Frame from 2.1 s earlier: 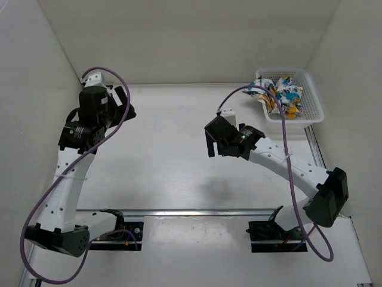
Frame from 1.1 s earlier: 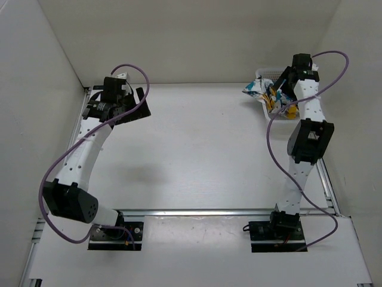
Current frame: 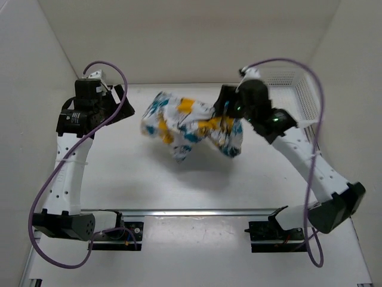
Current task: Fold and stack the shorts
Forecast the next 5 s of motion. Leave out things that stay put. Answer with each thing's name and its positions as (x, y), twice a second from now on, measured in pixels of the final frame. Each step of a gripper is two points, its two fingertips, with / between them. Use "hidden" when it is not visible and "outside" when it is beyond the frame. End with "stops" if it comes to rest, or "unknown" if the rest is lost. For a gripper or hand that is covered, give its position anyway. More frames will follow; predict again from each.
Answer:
teal and yellow patterned shorts: (191, 125) (181, 158) (181, 158) (181, 155) (181, 139) (188, 105) (209, 141) (209, 141) (210, 137) (203, 112) (198, 134)
robot's left gripper: (113, 118)/(133, 110) (132, 161)/(150, 153) (125, 181)/(138, 168) (131, 172)/(131, 172) (132, 129)/(132, 129) (131, 104)/(132, 104) (132, 167)/(141, 158) (145, 181)/(160, 171) (155, 167)/(155, 167) (134, 77)/(134, 77) (138, 170)/(138, 170)
robot's right gripper: (215, 105)/(232, 106) (229, 154)/(240, 156) (217, 176)/(230, 182) (217, 179)/(221, 180) (232, 116)/(232, 116) (256, 108)/(256, 108) (253, 167)/(263, 174) (248, 181)/(257, 191) (250, 178)/(250, 178) (252, 70)/(252, 70) (248, 155)/(249, 156)

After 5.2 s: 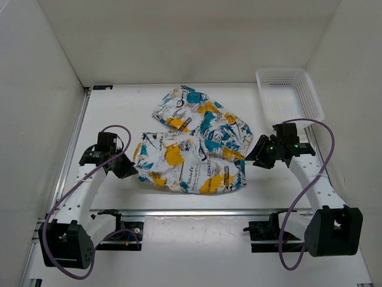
teal and yellow patterned shorts: (196, 144) (196, 144) (194, 128) (187, 127) (176, 161) (237, 195) (239, 191) (239, 190) (239, 190) (238, 190) (202, 120)
robot's left gripper: (137, 172)/(137, 172) (136, 167)/(136, 167) (135, 162)/(135, 162) (105, 94)/(105, 94) (45, 114)/(45, 114) (105, 71)/(105, 71) (171, 151)/(172, 151) (181, 196)/(199, 200) (186, 207)/(192, 208) (186, 204)/(186, 204) (136, 73)/(136, 73)
robot's right gripper: (246, 159)/(253, 163) (238, 188)/(245, 196) (234, 177)/(234, 177) (256, 111)/(256, 111) (268, 134)/(268, 134) (249, 130)/(249, 130) (246, 130)/(246, 130) (250, 129)/(250, 129) (251, 129)/(251, 129) (251, 129)/(251, 129) (248, 75)/(248, 75)

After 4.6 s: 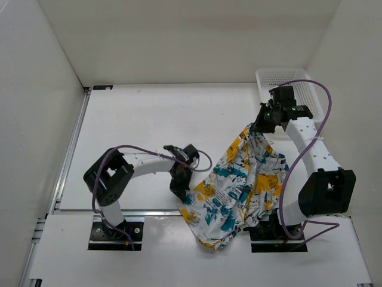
teal and yellow patterned shorts: (238, 190) (202, 120) (202, 120) (205, 125) (206, 126) (206, 126) (199, 114) (190, 108) (182, 145) (180, 157) (184, 146)
robot's left gripper: (184, 199)/(184, 199) (133, 71)/(133, 71) (137, 152)/(148, 146) (144, 164)/(159, 153) (138, 161)/(150, 151) (148, 150)/(148, 150) (143, 135)/(143, 135) (112, 85)/(112, 85) (56, 107)/(56, 107) (123, 77)/(123, 77) (129, 86)/(129, 86)
robot's right gripper: (251, 129)/(251, 129) (248, 71)/(248, 71) (246, 129)/(247, 129) (247, 146)/(263, 157) (241, 167)/(252, 181) (240, 161)/(247, 172) (241, 151)/(241, 151) (255, 99)/(255, 99) (280, 114)/(280, 114) (244, 114)/(244, 114) (224, 111)/(224, 111)

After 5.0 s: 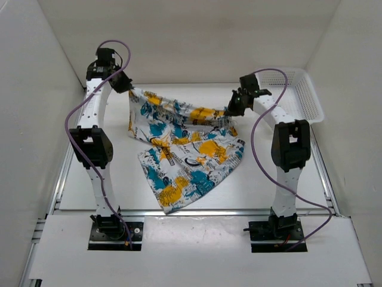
teal and yellow patterned shorts: (185, 146) (179, 139) (191, 153) (198, 164) (199, 167) (201, 166) (200, 164) (195, 172) (195, 173) (196, 171) (199, 168)
robot's left gripper: (131, 87)/(131, 87) (123, 88)/(123, 88) (158, 160)/(158, 160) (156, 191)/(162, 189) (152, 192)/(169, 185) (164, 195)/(164, 195) (154, 165)/(154, 165) (144, 198)/(161, 189) (145, 176)/(160, 169) (140, 173)/(155, 165) (151, 170)/(151, 170)
robot's right gripper: (225, 114)/(225, 114) (222, 105)/(222, 105) (242, 117)/(242, 117) (252, 156)/(262, 161) (257, 156)/(272, 165) (257, 164)/(257, 164) (260, 144)/(260, 144) (252, 170)/(267, 180) (244, 164)/(256, 174) (246, 166)/(246, 166) (254, 156)/(254, 156)

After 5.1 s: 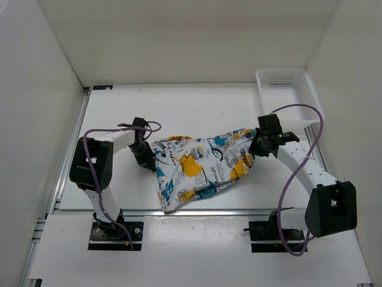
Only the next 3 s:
teal and yellow patterned shorts: (199, 167) (192, 167) (185, 168) (180, 169) (180, 169) (181, 165) (183, 160)
robot's left gripper: (154, 170)/(154, 170) (157, 166)/(157, 166) (153, 163)/(153, 163) (141, 141)/(148, 137) (162, 163)/(162, 163) (162, 157)/(162, 157) (149, 117)/(168, 112)
robot's right gripper: (250, 151)/(251, 152) (195, 148)/(196, 148) (168, 169)/(174, 164) (195, 152)/(206, 149) (206, 161)/(206, 161) (198, 165)/(198, 165) (240, 118)/(261, 125)

